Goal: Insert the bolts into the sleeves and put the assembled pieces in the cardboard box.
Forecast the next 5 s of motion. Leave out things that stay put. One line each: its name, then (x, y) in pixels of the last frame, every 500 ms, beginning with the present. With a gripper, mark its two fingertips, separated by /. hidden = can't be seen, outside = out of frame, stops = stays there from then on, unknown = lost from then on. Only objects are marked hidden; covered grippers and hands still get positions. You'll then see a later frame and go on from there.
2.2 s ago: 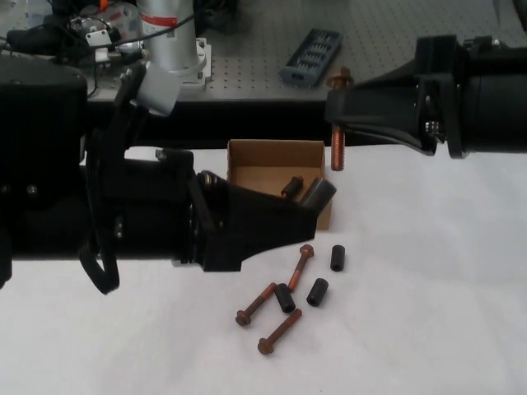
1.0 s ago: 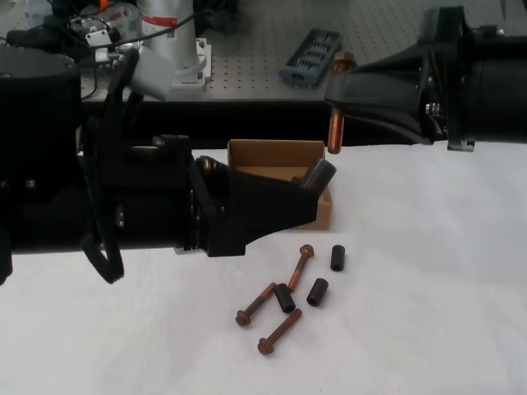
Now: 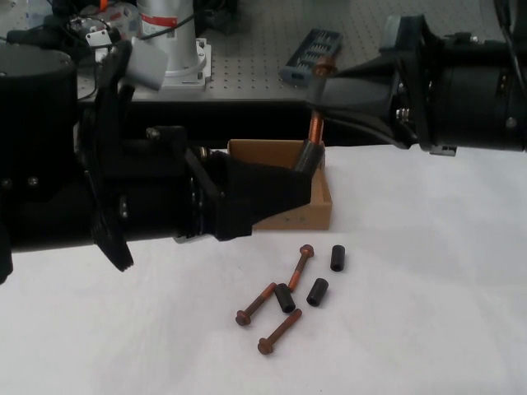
copper-colored bolt: (319, 107) (329, 96) (337, 86) (337, 85) (338, 85) (339, 89) (341, 93) (341, 99) (336, 111) (331, 123) (327, 147)
black sleeve: (307, 162) (309, 152) (311, 143) (308, 140) (303, 137) (305, 142) (307, 147) (310, 152) (314, 152) (319, 153) (322, 162)
robot's left gripper: (289, 146)/(300, 151) (285, 133)/(296, 137) (283, 118)/(295, 122) (281, 116)/(293, 120) (274, 111)/(287, 113) (277, 111)/(290, 113) (283, 122)/(296, 126) (288, 130)/(300, 133) (292, 137)/(304, 142) (301, 140)/(312, 145) (306, 144)/(318, 149)
robot's right gripper: (315, 93)/(318, 97) (324, 84)/(327, 88) (336, 79)/(340, 83) (339, 78)/(343, 81) (343, 76)/(347, 80) (343, 77)/(347, 81) (344, 80)/(347, 83) (344, 88)/(348, 92) (341, 91)/(345, 94) (332, 103)/(336, 105) (331, 134)/(335, 135)

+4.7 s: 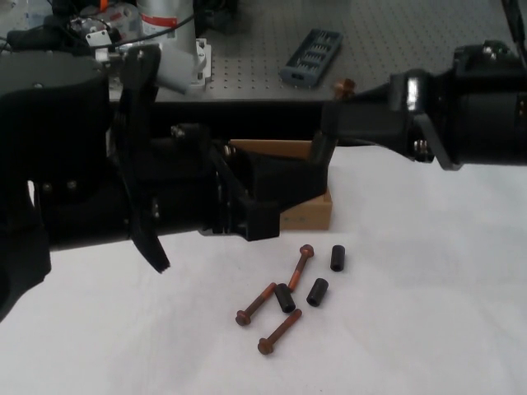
copper-colored bolt: (329, 128) (318, 159) (303, 166) (298, 151) (290, 140) (268, 161) (266, 178) (276, 189) stops
black sleeve: (321, 153) (318, 158) (309, 150) (304, 137) (296, 129) (274, 152) (271, 171) (279, 185) stops
robot's left gripper: (303, 134)/(314, 140) (307, 144)/(318, 150) (302, 137)/(314, 143) (267, 119)/(277, 125) (295, 115)/(305, 119) (273, 138)/(282, 141) (270, 152)/(281, 155) (267, 142)/(282, 144) (253, 151)/(253, 151) (176, 226)/(177, 226) (107, 217)/(108, 218)
robot's right gripper: (330, 122)/(334, 123) (330, 133)/(336, 135) (324, 145)/(346, 152) (420, 142)/(442, 144) (525, 301)/outside outside outside outside outside outside (445, 265)/(478, 270)

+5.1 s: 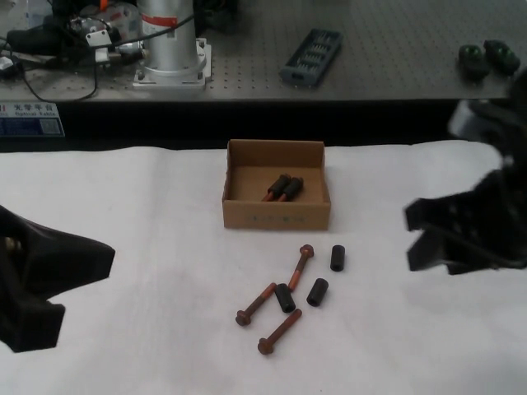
black sleeve: (338, 258) (338, 258) (338, 258) (336, 258) (335, 260) (349, 262) (398, 236) (478, 257) (525, 275) (525, 281) (525, 281)
robot's left gripper: (98, 212)/(99, 212) (91, 209)/(92, 209) (91, 209)/(92, 209) (91, 209)/(92, 209) (82, 204)/(83, 204) (89, 220)/(90, 220) (111, 206)/(112, 206) (189, 220)/(190, 220) (278, 227)/(300, 243) (320, 201)/(339, 212) (313, 235)/(331, 246)
robot's right gripper: (415, 261)/(446, 266) (349, 243)/(376, 249) (315, 255)/(341, 260) (323, 261)/(348, 263) (329, 258)/(338, 259) (344, 257)/(351, 256) (378, 199)/(387, 198) (491, 278)/(501, 275) outside outside outside

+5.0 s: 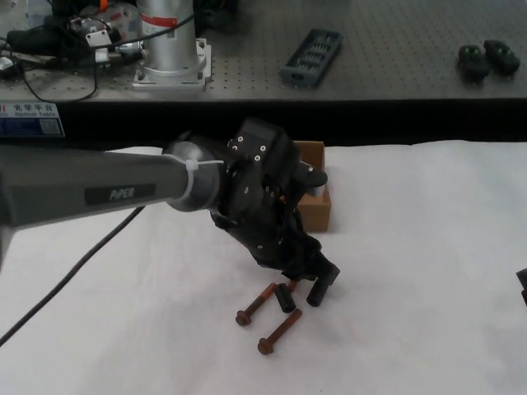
black sleeve: (525, 281) (525, 281) (525, 282) (525, 284) (523, 287) (466, 285) (392, 264) (329, 232) (278, 203) (278, 194) (280, 192)
copper-colored bolt: (301, 267) (298, 267) (296, 266) (297, 264) (311, 218) (302, 176) (288, 154) (284, 135) (280, 121) (283, 121) (296, 122)
robot's left gripper: (313, 235)/(331, 246) (313, 234)/(330, 245) (313, 235)/(330, 246) (318, 235)/(323, 239) (340, 189)/(345, 192) (322, 143)/(328, 146) (265, 71)/(270, 71) (270, 71)/(273, 69) (276, 71)/(278, 69) (277, 72)/(279, 70) (302, 72)/(305, 70)
robot's right gripper: outside outside outside outside outside (478, 315)/(486, 310) (379, 242)/(383, 238) (297, 253)/(300, 249) (281, 214)/(284, 210) (279, 205)/(282, 202) (279, 202)/(282, 199)

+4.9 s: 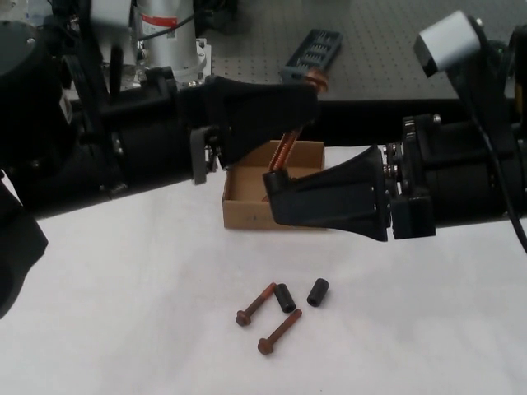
black sleeve: (278, 192) (288, 194) (297, 201) (297, 222) (294, 217) (294, 216) (295, 218) (295, 219) (296, 219) (319, 193) (324, 212)
copper-colored bolt: (296, 122) (297, 121) (297, 120) (298, 121) (306, 125) (326, 142) (335, 137) (343, 133) (345, 133) (350, 148) (341, 138)
robot's left gripper: (301, 73)/(304, 70) (302, 72)/(305, 71) (298, 70)/(302, 69) (299, 71)/(303, 70) (307, 75)/(309, 74) (328, 90)/(330, 89) (329, 66)/(331, 65) (346, 79)/(348, 78) (348, 83)/(350, 81) (354, 100)/(355, 100) (346, 88)/(349, 88)
robot's right gripper: (279, 202)/(282, 199) (298, 197)/(302, 195) (296, 209)/(298, 207) (298, 233)/(299, 230) (296, 227)/(296, 223) (297, 226)/(295, 222) (297, 225)/(295, 221) (298, 226)/(295, 222) (298, 228)/(296, 224) (325, 199)/(323, 197) (328, 221)/(326, 219)

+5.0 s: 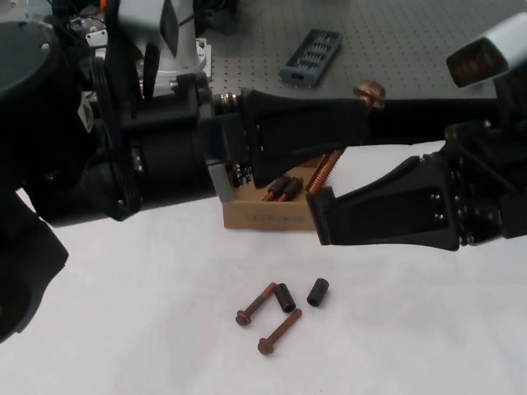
black sleeve: (324, 212) (328, 219) (329, 223) (372, 270) (398, 301) (399, 304) (400, 304) (400, 306) (399, 307) (399, 307) (398, 301)
copper-colored bolt: (341, 138) (343, 147) (345, 141) (258, 231) (194, 320) (180, 372) (188, 373) (192, 376) (191, 371) (189, 368) (218, 334)
robot's left gripper: (346, 88)/(349, 88) (351, 106)/(354, 105) (349, 91)/(352, 91) (284, 140)/(288, 139) (200, 281)/(206, 283) (199, 341)/(204, 343) (209, 329)/(224, 335) (194, 348)/(211, 357) (200, 318)/(215, 330) (206, 315)/(221, 327) (209, 324)/(215, 329)
robot's right gripper: (328, 221)/(326, 219) (333, 232)/(329, 230) (333, 232)/(330, 230) (358, 262)/(357, 258) (403, 315)/(406, 310) (403, 315)/(406, 310) (404, 315)/(407, 310) stops

